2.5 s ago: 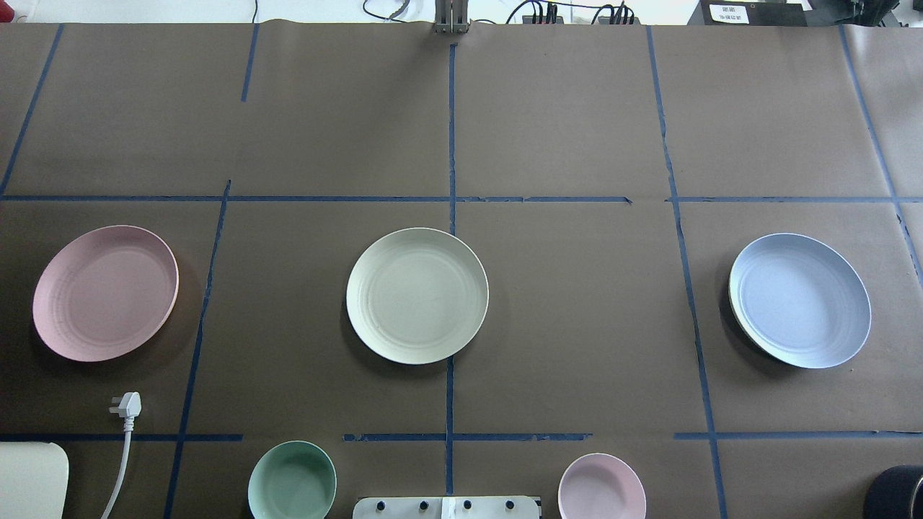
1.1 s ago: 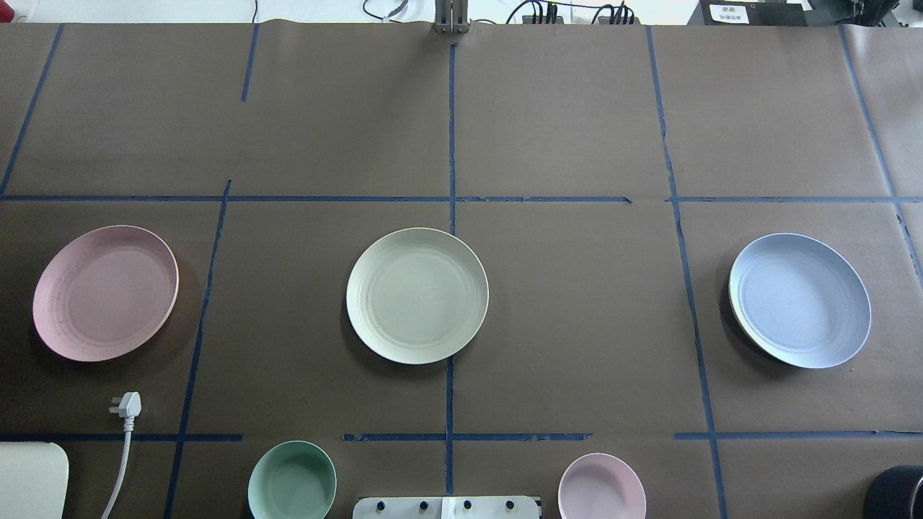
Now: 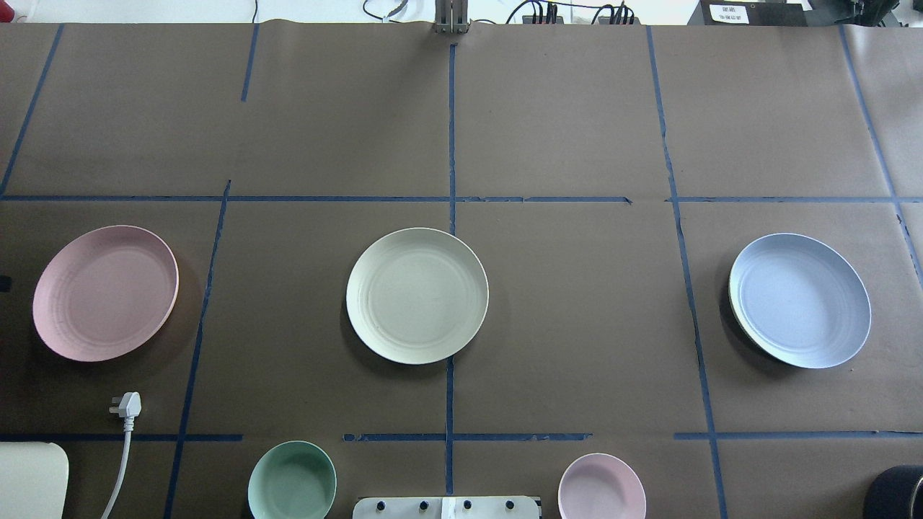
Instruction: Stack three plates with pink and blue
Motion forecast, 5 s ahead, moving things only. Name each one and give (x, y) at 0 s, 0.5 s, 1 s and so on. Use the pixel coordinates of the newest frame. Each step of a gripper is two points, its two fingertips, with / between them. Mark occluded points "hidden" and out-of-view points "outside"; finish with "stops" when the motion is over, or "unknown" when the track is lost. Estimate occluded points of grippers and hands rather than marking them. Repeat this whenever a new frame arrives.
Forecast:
pink plate: (105, 293) (105, 293) (106, 293) (106, 290) (93, 270) (163, 201) (283, 203) (391, 252) (415, 274) (418, 290) (417, 294)
robot's left gripper: outside/(4, 284) (14, 294)/(64, 288) (28, 296)/(67, 291) (49, 299)/(52, 298) (11, 282)/(14, 281) (77, 213)/(79, 212) (218, 225)/(220, 224) (333, 278)/(335, 277) (346, 299)/(349, 298) (350, 304)/(354, 302) (311, 317)/(347, 297)

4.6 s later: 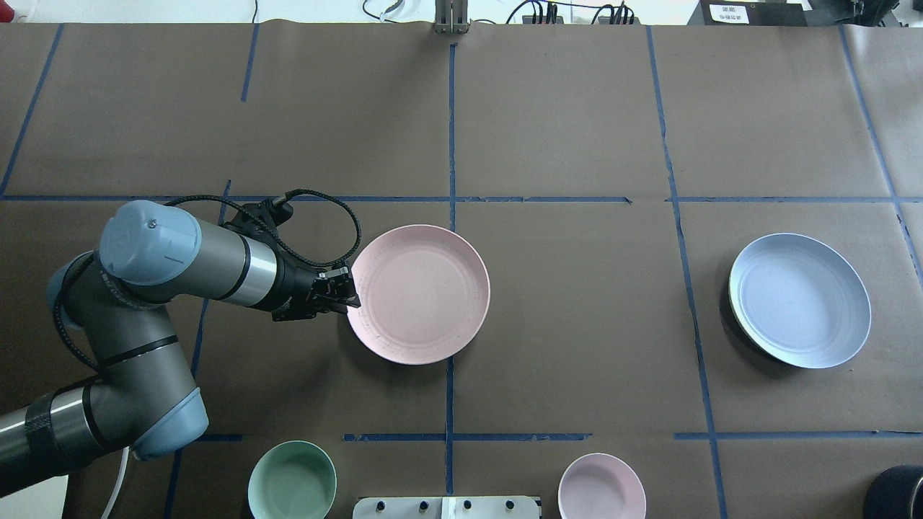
blue plate: (800, 300) (800, 300) (800, 300) (800, 300) (800, 300) (799, 299) (783, 290) (701, 246) (620, 202) (537, 195) (452, 252)
robot's left gripper: (346, 306)/(354, 302) (303, 317)/(345, 295) (257, 326)/(315, 306) (232, 321)/(295, 305) (227, 317)/(290, 301) (224, 314)/(287, 298) (198, 310)/(261, 294) (114, 290)/(181, 285) (8, 244)/(78, 252) outside outside
robot's right gripper: outside outside (912, 217)/outside (857, 261)/(904, 267) (843, 290)/(891, 295) (845, 297)/(865, 299) (849, 297)/(853, 297) (822, 262)/(824, 262) (726, 197)/(728, 198) (589, 207)/(591, 208) (500, 269)/(503, 269)

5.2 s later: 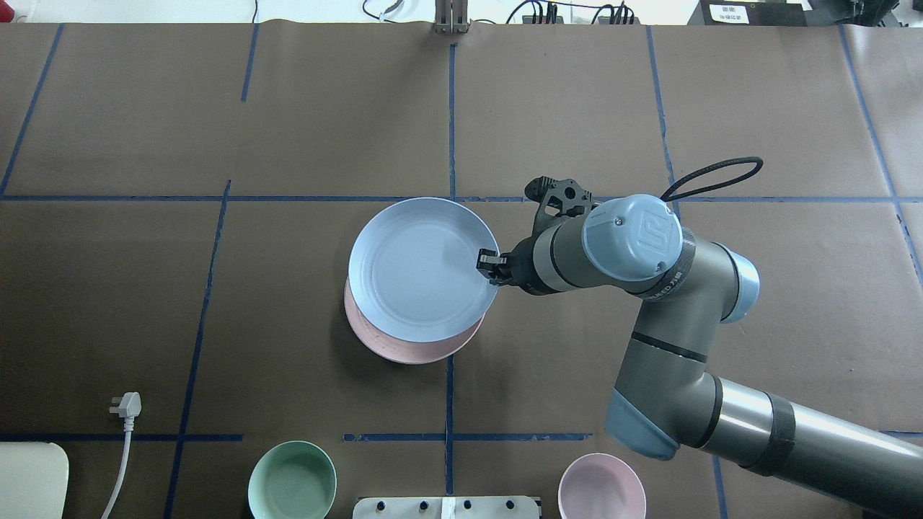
blue plate: (425, 270) (420, 280) (417, 291) stops
robot's right gripper: (494, 277)/(497, 277) (488, 287)/(491, 288) (477, 281)/(501, 287) (533, 220)/(586, 234) (713, 181)/(768, 178) (865, 173)/(917, 166) outside outside outside stops

